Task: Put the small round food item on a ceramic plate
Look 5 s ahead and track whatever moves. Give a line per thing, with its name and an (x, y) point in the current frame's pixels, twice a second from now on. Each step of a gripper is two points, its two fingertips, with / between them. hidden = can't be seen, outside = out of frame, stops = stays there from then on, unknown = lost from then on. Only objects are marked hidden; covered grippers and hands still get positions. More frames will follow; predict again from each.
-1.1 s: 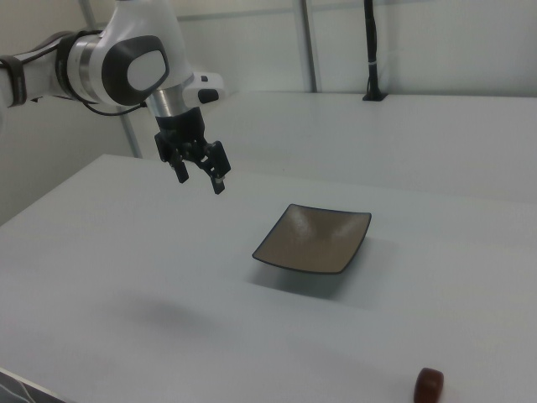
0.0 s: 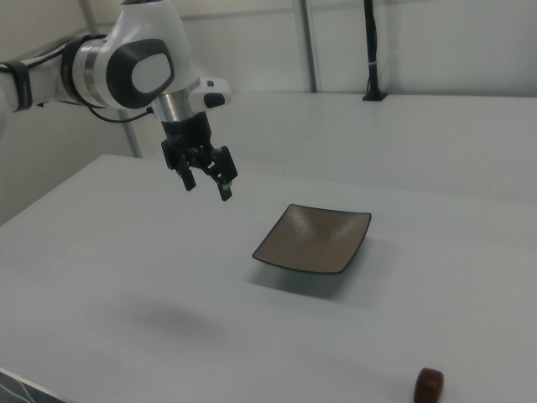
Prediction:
small reddish-brown food item: (429, 387) (429, 387) (429, 387) (429, 387) (429, 387) (429, 387) (429, 387) (422, 367) (415, 347) (404, 325) (376, 295)
gripper: (227, 197)/(194, 188) (258, 212)/(222, 204) (320, 237)/(275, 231) (384, 263)/(335, 255) (433, 314)/(384, 303) (452, 365)/(402, 350) (455, 388)/(404, 374) (439, 395)/(421, 390) (434, 383)/(427, 382) (403, 312)/(396, 311) (341, 250)/(335, 248)

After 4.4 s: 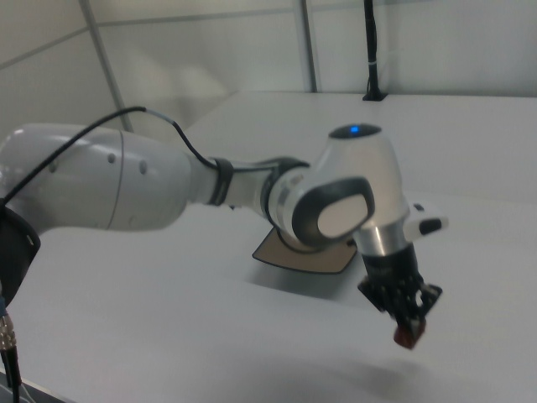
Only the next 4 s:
small reddish-brown food item: (410, 332) (383, 302) (356, 273) (328, 244) stops
gripper: (417, 337)/(410, 336) (355, 255)/(349, 254) (321, 246)/(314, 243) (331, 245)/(318, 237) (338, 242)/(311, 226) (317, 241)/(287, 229) (272, 232)/(237, 223) (239, 226)/(204, 218) (236, 227)/(201, 217)

